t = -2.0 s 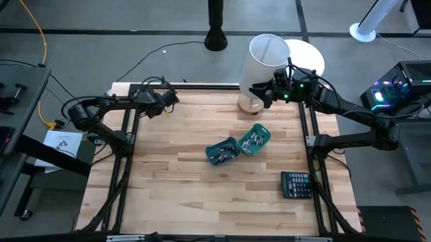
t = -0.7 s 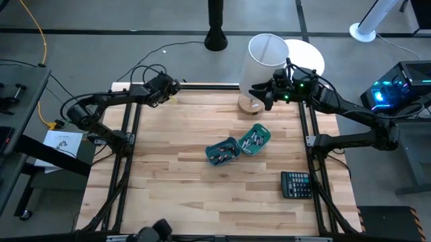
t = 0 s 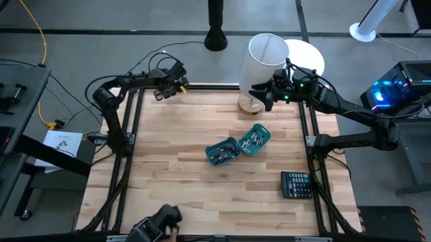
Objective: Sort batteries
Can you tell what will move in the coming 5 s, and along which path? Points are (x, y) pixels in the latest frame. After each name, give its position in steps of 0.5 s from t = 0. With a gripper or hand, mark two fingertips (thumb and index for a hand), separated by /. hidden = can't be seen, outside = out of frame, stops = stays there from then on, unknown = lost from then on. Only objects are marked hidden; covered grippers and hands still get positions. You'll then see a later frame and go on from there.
human hand: (175, 229)/(168, 230) (173, 225)/(166, 228) (174, 225)/(167, 227) (170, 230)/(165, 229) (168, 234)/(164, 231) outside outside outside outside outside outside
robot's left gripper: (171, 94)/(178, 91) (167, 94)/(173, 90) (168, 97)/(174, 93) (170, 96)/(171, 96) (175, 94)/(175, 94) (203, 117)/(203, 118) (220, 142)/(220, 142) (225, 144)/(225, 149) (207, 129)/(208, 132) (190, 145)/(190, 145) (192, 145)/(192, 145)
robot's right gripper: (249, 91)/(252, 87) (249, 92)/(252, 87) (249, 92)/(252, 87) (250, 92)/(252, 88) (249, 92)/(252, 88) (254, 89)/(256, 85) (255, 89)/(257, 85) (255, 93)/(256, 88) (253, 112)/(255, 107) (248, 157)/(248, 157) (240, 153)/(240, 153)

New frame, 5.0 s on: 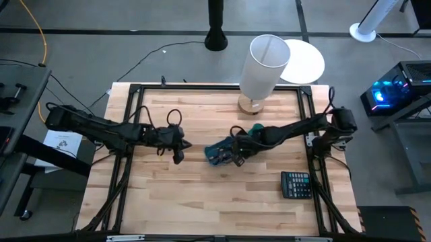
blue tray of batteries: (222, 151) (209, 151) (209, 151) (208, 150) (204, 150) (201, 150) stops
robot's left gripper: (191, 145)/(191, 145) (186, 153)/(186, 153) (186, 164)/(186, 164) (193, 160)/(193, 160) (187, 147)/(187, 147) (185, 136)/(185, 136) (174, 150)/(174, 150) (180, 162)/(180, 162) (181, 153)/(181, 153) (186, 142)/(186, 142) (177, 137)/(177, 137)
robot's right gripper: (241, 153)/(241, 153) (225, 149)/(225, 149) (229, 141)/(229, 141) (227, 147)/(227, 147) (223, 152)/(223, 152) (218, 153)/(218, 153) (218, 149)/(218, 149) (217, 147)/(217, 147) (221, 148)/(221, 148) (217, 153)/(217, 153) (216, 152)/(216, 152)

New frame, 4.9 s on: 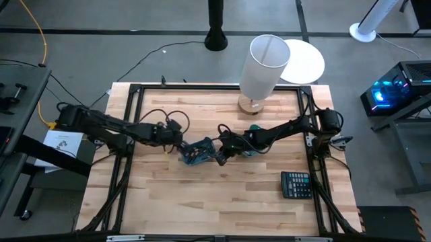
green tray of batteries: (253, 141) (253, 141) (253, 141) (253, 141) (253, 141) (255, 138) (255, 137) (249, 142) (243, 147) (239, 150) (234, 151)
robot's left gripper: (181, 136)/(181, 136) (178, 162)/(178, 162) (185, 159)/(185, 159) (186, 151)/(186, 151) (182, 151)/(182, 151) (181, 153)/(181, 153) stops
robot's right gripper: (216, 154)/(216, 154) (216, 144)/(216, 144) (216, 146)/(216, 146) (216, 149)/(216, 149) (243, 132)/(243, 132) (266, 124)/(266, 124) (267, 121)/(267, 121) (265, 133)/(265, 133) (256, 140)/(256, 140) (257, 151)/(257, 151) (247, 159)/(247, 159)

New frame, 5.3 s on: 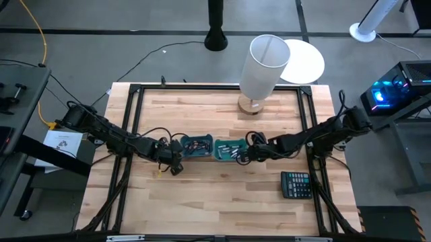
robot's left gripper: (179, 157)/(179, 157) (179, 157)/(179, 157) (172, 136)/(172, 136) (169, 126)/(169, 126) (172, 130)/(172, 130) (171, 130)/(171, 130) (168, 130)/(168, 130) (168, 134)/(168, 134) stops
robot's right gripper: (247, 154)/(247, 154) (246, 147)/(246, 147) (268, 129)/(268, 129) (276, 122)/(276, 122) (260, 127)/(260, 127) (263, 136)/(263, 136) (271, 133)/(271, 133) stops

